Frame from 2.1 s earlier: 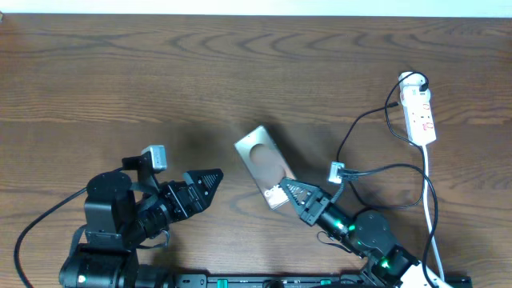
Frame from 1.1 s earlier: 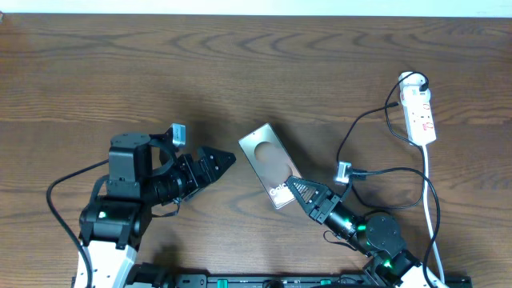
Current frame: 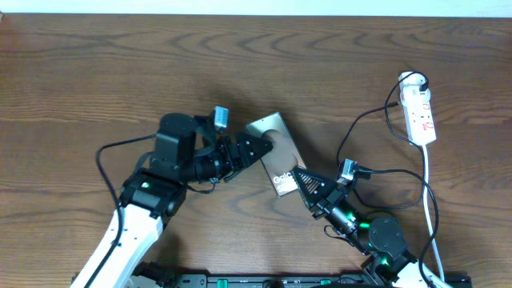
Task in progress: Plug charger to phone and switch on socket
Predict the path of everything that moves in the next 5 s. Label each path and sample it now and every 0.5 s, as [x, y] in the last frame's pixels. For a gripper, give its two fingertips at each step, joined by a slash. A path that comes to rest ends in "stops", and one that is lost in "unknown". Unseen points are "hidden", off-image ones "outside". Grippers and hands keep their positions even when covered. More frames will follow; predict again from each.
Galaxy smartphone: [277, 154] [278, 151] [282, 146] [282, 144] [279, 145] [277, 147] [270, 144] [256, 149] [242, 159] [251, 166] [254, 168]
robot's left gripper: [256, 156]/[272, 145] [277, 154]/[290, 143] [281, 156]/[292, 145] [287, 149]/[292, 143] [288, 145]/[293, 141] [289, 141]/[290, 141] [285, 140]/[286, 139] [253, 135]/[253, 134] [252, 155]/[252, 154] [259, 164]/[260, 163] [261, 166]/[262, 165]
robot's right gripper: [294, 171]/[294, 171] [294, 167]/[294, 168] [297, 164]/[297, 164] [296, 162]/[296, 162] [292, 165]/[292, 165] [292, 165]/[292, 165] [290, 165]/[287, 169] [285, 170]/[289, 173] [298, 170]/[305, 171] [310, 165]/[310, 165] [321, 183]/[321, 183]

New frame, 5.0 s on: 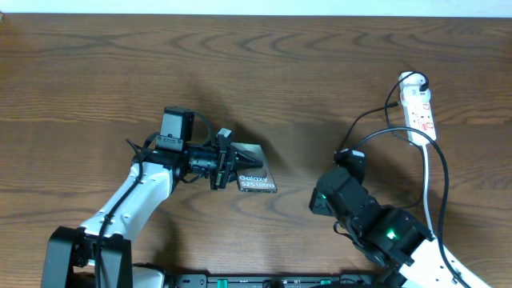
Galaxy smartphone: [254, 168] [255, 164] [255, 163] [254, 162] [254, 162] [254, 162] [254, 162] [254, 162] [251, 160] [242, 154] [235, 150]
black charger cable: [384, 146] [384, 146] [384, 146] [384, 146] [384, 146] [383, 145] [383, 144] [382, 145] [379, 152] [374, 167] [373, 179]
robot's left gripper: [261, 166]/[262, 165] [262, 161]/[263, 159] [262, 161]/[263, 159] [262, 160]/[263, 159] [262, 160]/[263, 159] [262, 160]/[262, 159] [262, 160]/[262, 158] [262, 160]/[262, 158] [262, 160]/[262, 158] [247, 149]/[247, 148] [243, 146]/[243, 145]
robot's right gripper: [321, 183]/[321, 183] [329, 186]/[330, 186] [337, 164]/[349, 168] [337, 130]/[357, 137] [343, 112]/[368, 121] [359, 109]/[387, 123] [359, 107]/[371, 113] [359, 111]/[363, 113] [346, 112]/[346, 112] [315, 168]/[315, 168] [310, 192]/[324, 191]

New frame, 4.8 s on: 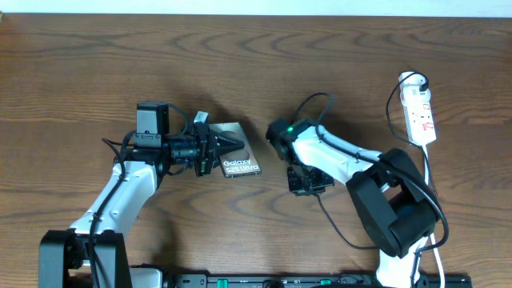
Galaxy smartphone: [235, 150] [235, 150] [235, 150] [235, 150] [235, 150] [235, 150] [235, 146] [236, 142] [242, 134] [251, 127] [256, 121]
black charger cable: [373, 180] [373, 178] [370, 175] [370, 174] [370, 174] [369, 174] [368, 178] [367, 183] [361, 186] [357, 185] [356, 181]
robot's left gripper: [243, 146]/[243, 145] [243, 146]/[243, 145] [243, 146]/[243, 145] [243, 146]/[243, 145] [243, 146]/[243, 145] [243, 146]/[243, 145] [245, 138]/[245, 137] [246, 138]/[246, 137] [245, 130]/[245, 129] [266, 124]/[267, 123] [267, 113]/[267, 112]
robot's right gripper: [315, 192]/[317, 192] [299, 180]/[318, 180] [296, 168]/[315, 169] [300, 157]/[317, 159] [303, 161]/[312, 162] [308, 165]/[311, 166] [309, 171]/[309, 171] [303, 186]/[303, 186] [280, 201]/[280, 201] [280, 200]/[280, 200] [275, 189]/[275, 189]

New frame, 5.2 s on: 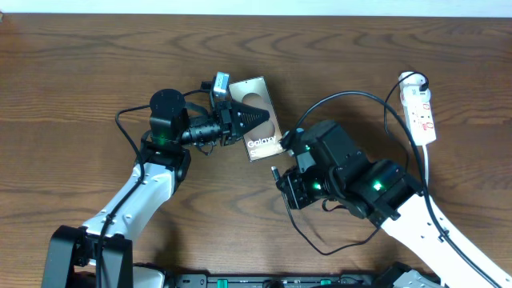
robot's right gripper: [279, 184]/[279, 184] [277, 181]/[277, 181] [275, 178]/[275, 178] [273, 175]/[273, 175] [273, 175]/[273, 175] [274, 176]/[274, 176] [273, 172]/[273, 172] [266, 167]/[271, 165] [270, 182]/[288, 175] [267, 181]/[280, 175] [268, 173]/[268, 173]

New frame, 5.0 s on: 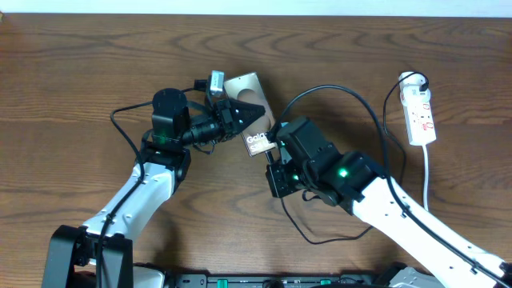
Galaxy smartphone: [253, 114] [245, 109] [245, 108] [250, 114] [254, 124] [255, 144] [253, 153] stops
black charger cable: [352, 173] [346, 168] [345, 168] [345, 171] [346, 176] [348, 185] stops
robot's left gripper: [263, 108]/[263, 108] [257, 105]/[257, 104] [257, 105]/[257, 104] [262, 111]/[263, 110] [262, 122]/[263, 122] [265, 144]/[266, 144] [258, 154]/[259, 153] [256, 157]/[259, 155] [254, 157]/[260, 154] [251, 154]/[261, 149] [248, 152]/[260, 147]
robot's right gripper: [268, 173]/[268, 173] [256, 165]/[256, 165] [256, 165]/[256, 165] [256, 160]/[265, 157] [264, 176]/[296, 163] [322, 197]/[365, 184] [336, 203]/[382, 192] [342, 211]/[389, 200] [343, 211]/[389, 201] [342, 209]/[388, 198] [341, 205]/[387, 196]

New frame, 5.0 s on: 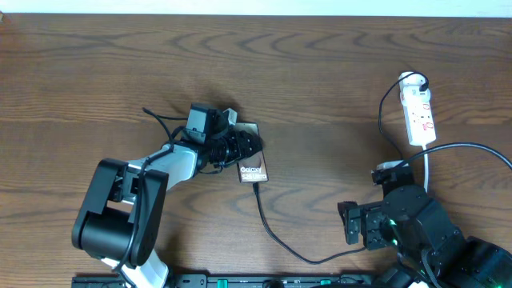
robot's left gripper: [248, 152]/[260, 147] [244, 152]/[257, 148] [241, 152]/[255, 148] [233, 147]/[248, 143] [229, 145]/[248, 140] [224, 145]/[242, 137] [225, 157]/[238, 149] [224, 130]/[239, 135] [231, 137]/[241, 148] [232, 138]/[242, 149] [240, 163]/[264, 168]
robot's right gripper: [341, 205]/[387, 196] [340, 202]/[386, 195] [339, 201]/[385, 194] [335, 194]/[381, 187] [332, 188]/[378, 181] [331, 185]/[377, 178] [330, 184]/[375, 178] [339, 175]/[350, 174] [335, 172]/[335, 172] [428, 155]/[428, 155] [461, 135]/[461, 135]

